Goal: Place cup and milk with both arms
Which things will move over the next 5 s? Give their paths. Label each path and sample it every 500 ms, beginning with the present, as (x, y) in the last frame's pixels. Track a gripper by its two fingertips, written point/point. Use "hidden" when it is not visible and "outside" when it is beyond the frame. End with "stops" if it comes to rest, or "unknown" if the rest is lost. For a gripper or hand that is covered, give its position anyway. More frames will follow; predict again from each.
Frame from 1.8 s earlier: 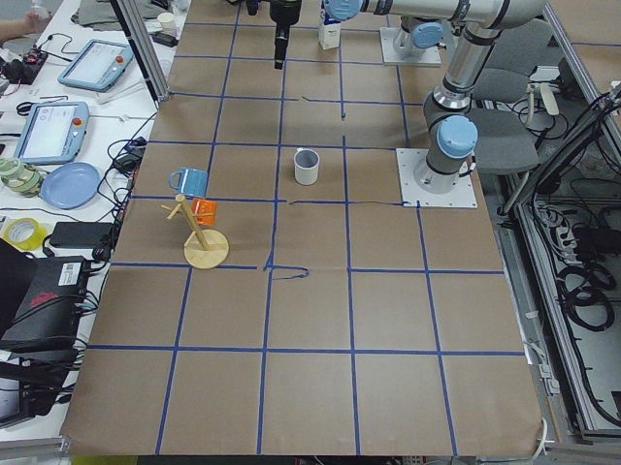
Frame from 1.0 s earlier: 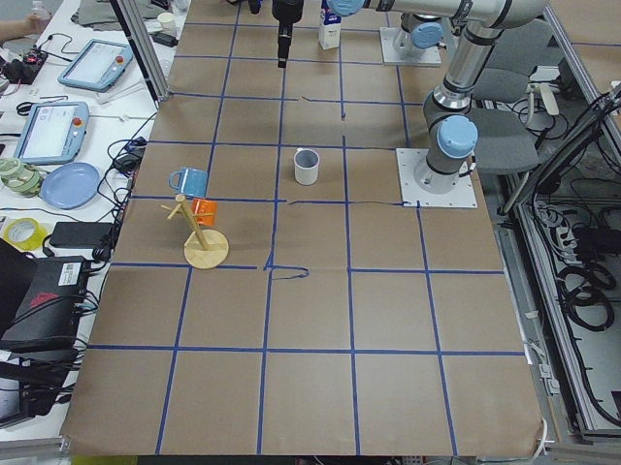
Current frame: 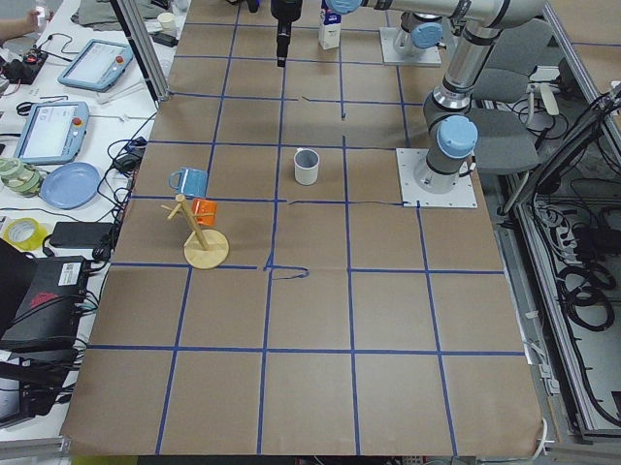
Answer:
white cup: (307, 167) (307, 167) (307, 167) (307, 167) (307, 167) (306, 164) (305, 162) (305, 140) (305, 104) (309, 95) (313, 92)
robot's left gripper: (282, 68)/(283, 49) (282, 69)/(284, 50) (288, 98)/(288, 77) (299, 160)/(300, 137) (303, 181)/(305, 159) (305, 181)/(306, 165) (306, 174)/(306, 172) (305, 148)/(305, 147) (307, 109)/(307, 108) (315, 98)/(315, 97) (320, 97)/(319, 96)

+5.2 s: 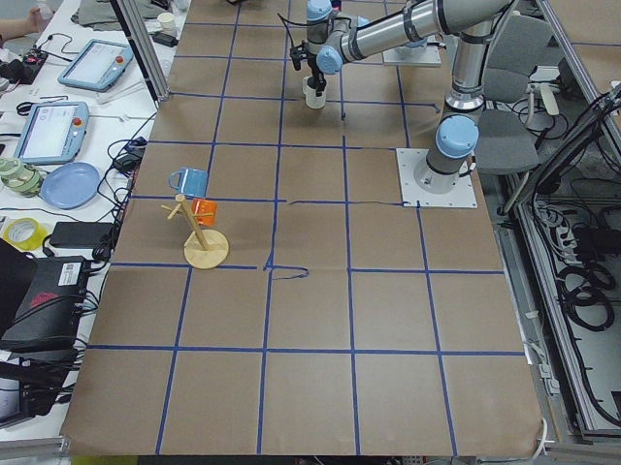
blue and white milk carton: (330, 23) (330, 23) (329, 23) (328, 22) (316, 19) (309, 23) (312, 40) (315, 56) (317, 66) stops
robot's left gripper: (319, 97)/(317, 92) (302, 94)/(297, 76) (291, 81)/(291, 61) (284, 80)/(284, 61) (282, 85)/(283, 65) stops
robot's right gripper: (337, 0)/outside (338, 10)/(330, 2) (338, 12)/(332, 7) (333, 8)/(330, 4) (319, 2)/outside (318, 15)/(317, 9) (323, 38)/(323, 32) (324, 53)/(324, 46) (324, 54)/(324, 48) (322, 52)/(322, 40) (302, 16)/(303, 3)

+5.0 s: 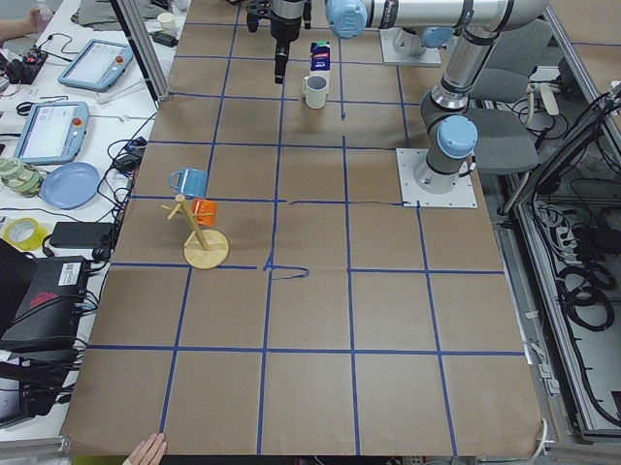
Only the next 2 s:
robot's right gripper: (304, 20)/(305, 6) outside outside stops

